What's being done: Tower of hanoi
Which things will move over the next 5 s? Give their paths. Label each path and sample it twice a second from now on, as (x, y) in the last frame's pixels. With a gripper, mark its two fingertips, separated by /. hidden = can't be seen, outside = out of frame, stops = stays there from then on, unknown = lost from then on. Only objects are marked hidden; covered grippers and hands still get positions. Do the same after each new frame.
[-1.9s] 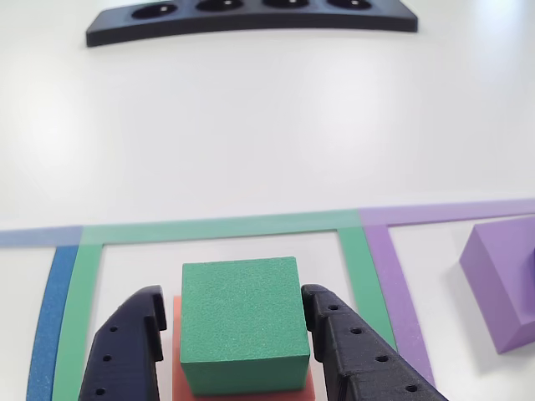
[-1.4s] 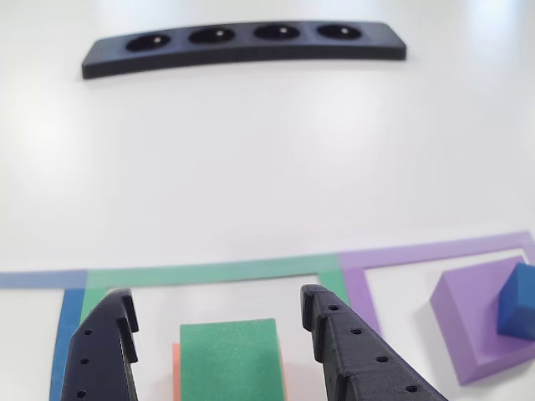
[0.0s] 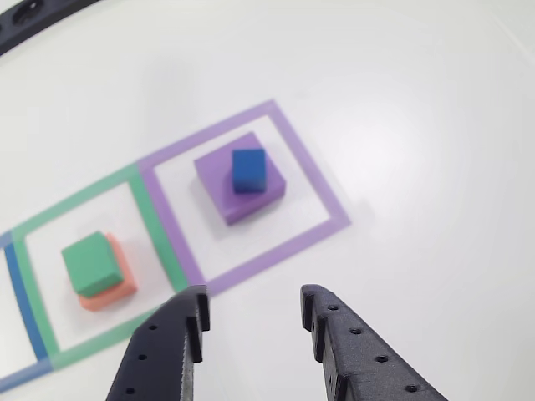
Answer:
small blue cube: (249, 171) (227, 219) (221, 260) (220, 300) (218, 340) (227, 341) (238, 333) (261, 333) stops
large purple block: (240, 179) (218, 233) (213, 274) (213, 311) (212, 348) (213, 352) (213, 346) (219, 349) (228, 346) (282, 313) (346, 273)
green block: (93, 265) (24, 339) hidden hidden hidden hidden hidden hidden hidden hidden hidden
black two-finger gripper: (201, 287)/(308, 287) (147, 289)/(308, 287) (136, 289)/(308, 287) (136, 290)/(308, 287) (135, 290)/(308, 287) (156, 289)/(308, 287) (181, 288)/(308, 287) (211, 287)/(311, 287) stops

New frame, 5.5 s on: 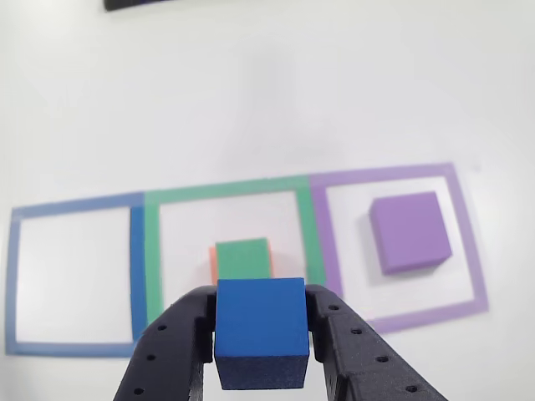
small blue cube: (261, 333) (261, 333) (261, 333) (261, 333) (260, 333) (257, 325) (240, 286) (222, 246) (155, 223) (58, 260) (2, 327)
large purple block: (410, 233) (481, 287) (512, 308) (531, 313) (533, 310) (519, 307) (461, 256) (403, 204) (322, 165) (239, 180) (186, 243)
green block: (243, 267) (260, 337) (268, 358) (273, 363) (271, 363) (264, 359) (247, 309) (231, 260) (166, 233) (73, 272) (18, 341)
black two-finger gripper: (211, 287)/(311, 287) (211, 287)/(311, 287) (211, 287)/(311, 287) (211, 287)/(311, 287) (205, 287)/(310, 287) (203, 288)/(309, 287) (227, 289)/(309, 287) (251, 290)/(308, 287) (229, 289)/(308, 287) (122, 298)/(308, 287) (4, 321)/(308, 287)

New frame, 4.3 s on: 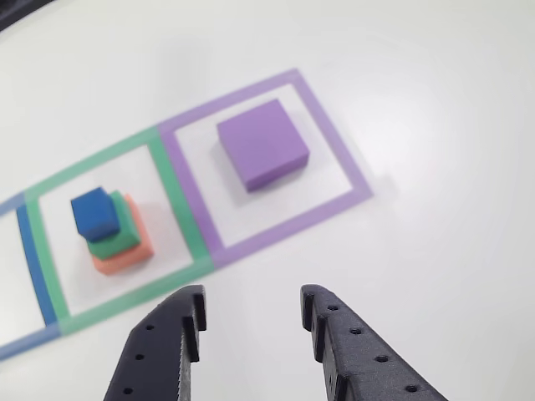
small blue cube: (95, 215) (2, 327) hidden hidden hidden hidden hidden hidden hidden hidden hidden
large purple block: (263, 145) (203, 232) (160, 260) (157, 269) (166, 291) (172, 312) (190, 315) (213, 299) stops
green block: (109, 226) (18, 341) hidden hidden hidden hidden hidden hidden hidden hidden hidden
black two-finger gripper: (198, 287)/(308, 287) (7, 315)/(308, 287) (0, 330)/(308, 287) (0, 330)/(308, 286) (0, 329)/(308, 286) (15, 322)/(308, 286) (51, 305)/(308, 286) (107, 291)/(311, 286) stops

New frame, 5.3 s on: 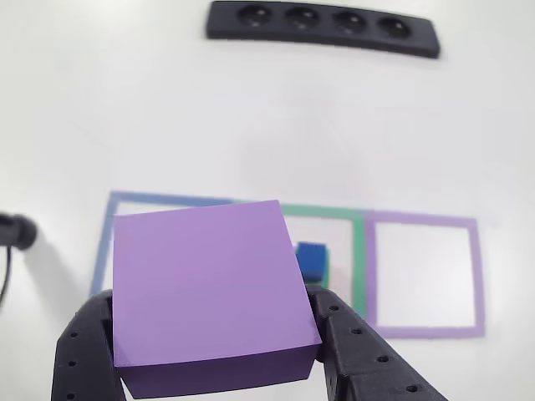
small blue cube: (310, 262) (386, 286) (465, 310) (533, 333) hidden hidden hidden (520, 399) (425, 298) (297, 227) (207, 199)
large purple block: (213, 299) (213, 299) (213, 299) (213, 299) (213, 299) (211, 300) (212, 323) (198, 364) (175, 278) (124, 247) (41, 241)
green block: (307, 271) (377, 299) (453, 328) (533, 361) hidden hidden hidden hidden (385, 277) (298, 238) (215, 214)
black two-finger gripper: (108, 292)/(312, 287) (108, 292)/(312, 287) (108, 292)/(312, 287) (108, 292)/(312, 287) (108, 292)/(312, 287) (105, 292)/(310, 287) (84, 296)/(308, 287) (170, 292)/(308, 287) (255, 290)/(308, 287) (250, 289)/(308, 287) (144, 288)/(308, 287)

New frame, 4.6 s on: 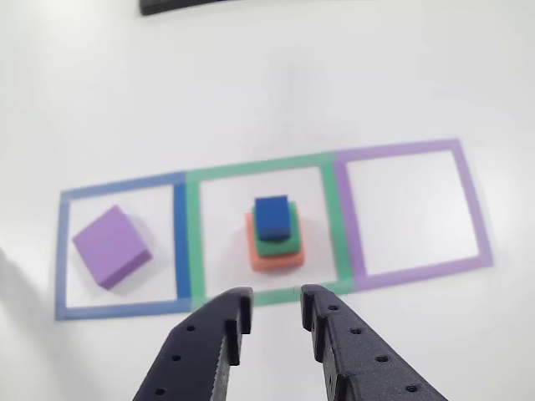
small blue cube: (273, 218) (200, 213) (171, 279) (185, 326) (207, 316) (225, 313) (242, 320) (256, 322) (260, 322) stops
large purple block: (112, 247) (33, 256) (0, 330) (0, 371) (0, 365) (0, 362) (0, 364) (0, 359) (0, 356) (16, 382) (97, 293)
green block: (276, 229) (208, 229) (184, 303) (199, 356) (219, 354) (235, 355) (252, 361) (265, 363) (271, 363) (269, 390) (292, 305)
black two-finger gripper: (247, 289)/(308, 287) (128, 290)/(308, 287) (64, 299)/(308, 287) (64, 299)/(308, 287) (69, 298)/(308, 287) (77, 296)/(308, 287) (122, 291)/(308, 287) (192, 288)/(308, 287) (211, 287)/(309, 287) stops

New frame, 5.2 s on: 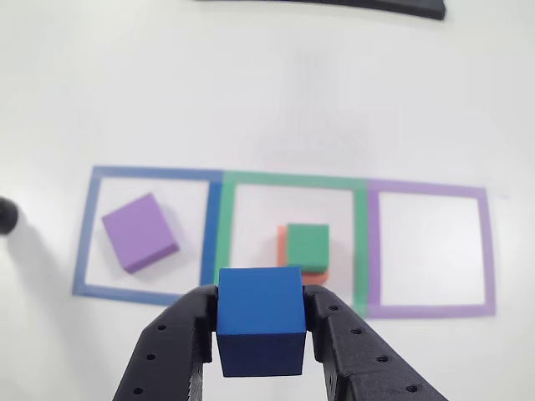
small blue cube: (261, 322) (261, 322) (261, 322) (261, 322) (261, 322) (261, 323) (258, 337) (245, 391) hidden (159, 226) (94, 227)
large purple block: (140, 233) (228, 223) (256, 259) (257, 308) (260, 348) (269, 348) (267, 359) (259, 399) (215, 335) (168, 231) (106, 231)
green block: (307, 248) (389, 269) hidden hidden hidden hidden hidden hidden (448, 374) (337, 259) (260, 225)
black two-finger gripper: (212, 287)/(309, 287) (212, 287)/(309, 287) (212, 287)/(309, 287) (212, 287)/(309, 287) (212, 287)/(309, 287) (205, 287)/(309, 287) (172, 287)/(308, 287) (155, 287)/(308, 287) (257, 290)/(308, 287) (262, 291)/(308, 287) (262, 291)/(308, 287)

